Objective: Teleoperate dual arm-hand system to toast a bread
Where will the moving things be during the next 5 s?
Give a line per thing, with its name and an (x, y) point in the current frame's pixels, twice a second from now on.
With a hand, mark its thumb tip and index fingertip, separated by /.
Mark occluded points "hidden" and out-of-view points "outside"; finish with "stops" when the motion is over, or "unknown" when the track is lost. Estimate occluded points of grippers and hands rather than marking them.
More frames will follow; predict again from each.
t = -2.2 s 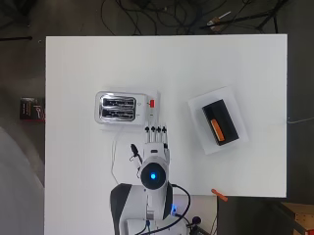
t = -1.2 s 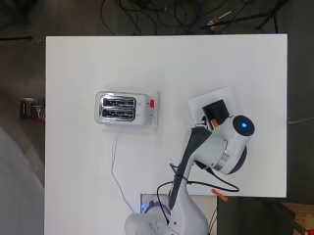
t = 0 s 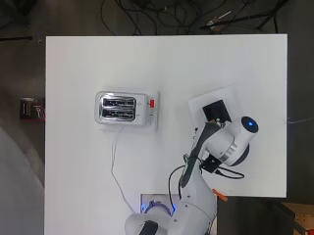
bread slice with orange crust: (217, 130) hidden hidden (217, 130) hidden hidden (217, 130) (210, 127) (173, 113) (135, 108) (117, 109)
white five-fingered robot hand: (205, 126)/(217, 120) (207, 126)/(219, 122) (203, 126)/(221, 120) (202, 128)/(222, 121) (212, 129)/(223, 125) (209, 127)/(220, 123) (209, 128)/(219, 123) (208, 131)/(215, 127) (178, 120)/(182, 113) (144, 115)/(146, 107) (126, 114)/(127, 106)

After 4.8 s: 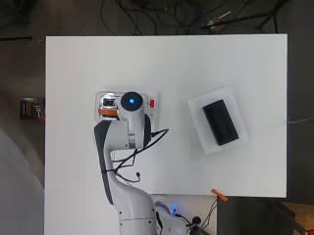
bread slice with orange crust: (112, 113) (125, 104) (120, 106) (115, 107) (115, 107) (116, 110) (116, 110) (116, 110) (116, 110) (116, 109) (116, 106)
white five-fingered robot hand: (122, 117)/(123, 109) (132, 109)/(134, 101) (128, 110)/(129, 102) (123, 111)/(124, 103) (122, 110)/(121, 100) (120, 110)/(112, 92) (121, 114)/(116, 94) (120, 117)/(128, 102) (118, 115)/(124, 102) (120, 116)/(123, 106) (121, 112)/(124, 103)

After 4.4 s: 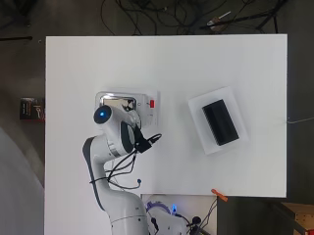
bread slice with orange crust: (116, 110) (116, 107) (117, 104) (117, 101) (115, 103) (115, 105) (117, 106) (117, 105) stops
white five-fingered robot hand: (120, 117)/(123, 106) (121, 113)/(124, 103) (122, 110)/(124, 100) (124, 106)/(125, 97) (122, 107)/(123, 99) (121, 109)/(123, 100) (125, 108)/(129, 99) (135, 104)/(144, 97) (144, 100)/(159, 96) (150, 96)/(168, 94) (152, 94)/(170, 91)

